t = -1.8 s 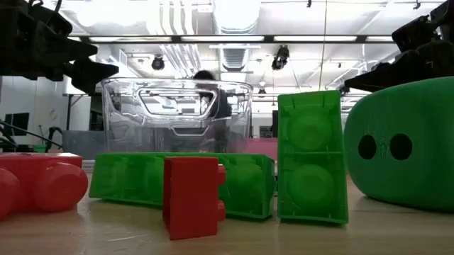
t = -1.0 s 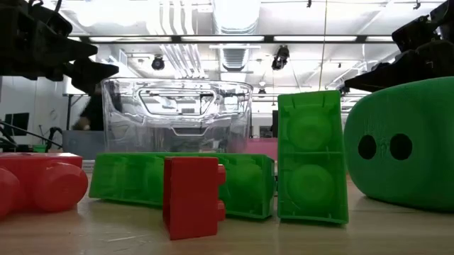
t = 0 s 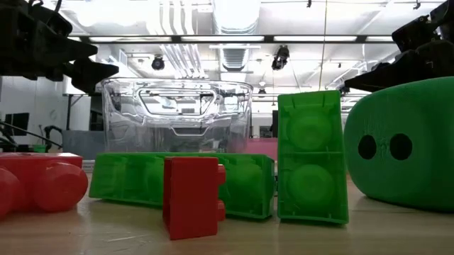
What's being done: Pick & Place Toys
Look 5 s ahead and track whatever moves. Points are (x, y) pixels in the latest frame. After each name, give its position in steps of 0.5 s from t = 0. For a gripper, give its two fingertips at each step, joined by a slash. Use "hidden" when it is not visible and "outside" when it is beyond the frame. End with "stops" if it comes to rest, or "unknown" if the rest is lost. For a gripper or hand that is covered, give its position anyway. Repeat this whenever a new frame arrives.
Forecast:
robot's left gripper: (118, 69)/(96, 52) (118, 69)/(96, 52) (118, 69)/(96, 52) (118, 69)/(96, 52) (119, 67)/(97, 49) (122, 73)/(108, 53) (129, 79)/(117, 59) (133, 84)/(122, 64) stops
robot's right gripper: (355, 81)/(345, 85) (355, 81)/(345, 85) (355, 81)/(345, 85) (354, 76)/(344, 81) (357, 77)/(344, 85) (348, 65)/(328, 82) (349, 69)/(317, 92) (413, 37)/(350, 79) outside/(369, 82) outside/(375, 102) outside/(392, 109)

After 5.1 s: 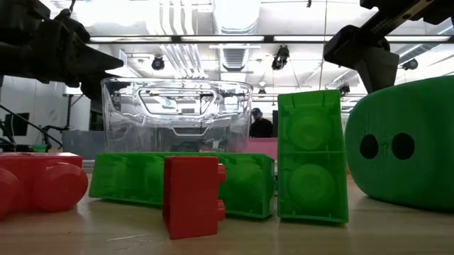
green foam die: (419, 143) (418, 144) (417, 144) (417, 144) (416, 144) (415, 143) (411, 137) (404, 119) (397, 101) (372, 91) (344, 54)
robot's left gripper: (133, 82)/(123, 65) (133, 83)/(123, 67) (132, 85)/(128, 72) (130, 91)/(130, 81) stops
robot's right gripper: outside/(391, 109) outside/(388, 121) outside/(384, 143) outside/(377, 151) (415, 121)/(380, 131) (401, 109)/(387, 113) (380, 100)/(371, 104) (393, 74)/(388, 76) (379, 47)/(378, 47) (364, 34)/(364, 34) (358, 17)/(358, 17)

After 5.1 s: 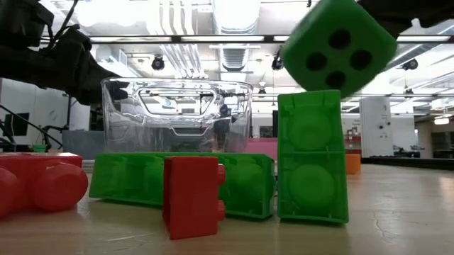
green foam die: (338, 46) (287, 35) (254, 80) (227, 84) (252, 129) (266, 146) (272, 145) (272, 144) (279, 136) (262, 83) (226, 63)
clear plastic bin: (177, 129) (177, 129) (177, 129) (155, 129) (134, 128) (126, 127) stops
robot's right gripper: (353, 9)/(353, 9) (307, 7)/(307, 7) (246, 35)/(246, 35) (197, 42)/(197, 42) (206, 23)/(205, 31) (246, 77)/(239, 83) (279, 112)/(269, 110) (275, 152)/(270, 142) (280, 135)/(278, 131) (278, 61)/(277, 61) (202, 8)/(202, 8)

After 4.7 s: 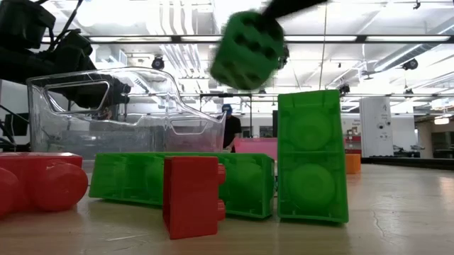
green foam die: (248, 50) (211, 71) (175, 92) (152, 115) (151, 141) (150, 147) stops
robot's left gripper: (128, 99)/(128, 90) (128, 99)/(128, 90) (128, 100)/(127, 91) (128, 100)/(127, 91) (128, 101)/(127, 92) (131, 90)/(119, 74) (129, 56)/(100, 29) (129, 59)/(102, 35) (130, 64)/(104, 43) (130, 64)/(105, 44) (130, 67)/(106, 47)
robot's right gripper: (251, 22)/(251, 22) (187, 46)/(187, 46) (163, 83)/(163, 83) (166, 82)/(168, 82) (149, 51)/(154, 60) outside outside outside outside outside outside

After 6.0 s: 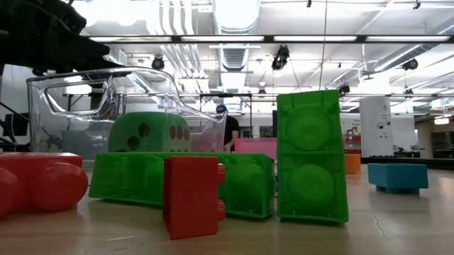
purple foam die: hidden hidden hidden hidden hidden hidden (383, 13) hidden (174, 28) (183, 67) (189, 108)
robot's left gripper: (130, 70)/(108, 52) (130, 71)/(108, 53) (130, 71)/(108, 53) (130, 72)/(109, 56) (130, 73)/(109, 58) (130, 73)/(109, 57) (130, 73)/(109, 57) (130, 73)/(109, 57) (130, 73)/(109, 57) (130, 76)/(109, 60) (129, 78)/(108, 63)
robot's right gripper: outside outside outside outside outside outside outside outside outside (208, 60)/(208, 60) (209, 102)/(209, 102)

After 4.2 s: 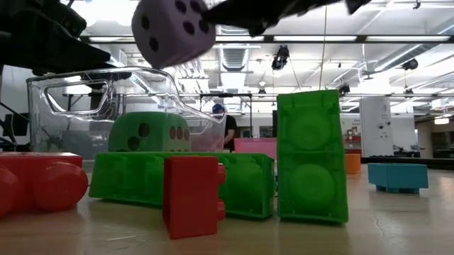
purple foam die: (174, 28) (189, 94) (189, 118) (193, 140) stops
clear plastic bin: (126, 127) (128, 127) (138, 129) stops
robot's left gripper: (130, 74)/(109, 58) (129, 77)/(108, 62) (129, 78)/(108, 63) (129, 79)/(108, 65) (128, 83)/(107, 68) (127, 90)/(110, 74) (128, 102)/(123, 95) (119, 122)/(111, 131) (107, 148)/(92, 165) (103, 156)/(89, 171) (97, 161)/(96, 162)
robot's right gripper: (203, 20)/(203, 20) (209, 83)/(209, 83) (209, 103)/(209, 103) (206, 88)/(210, 89) (188, 16)/(192, 26) outside/(243, 6) (296, 5)/(287, 18) (298, 20)/(288, 31) (296, 22)/(286, 33) (296, 24)/(286, 34) (295, 26)/(285, 37)

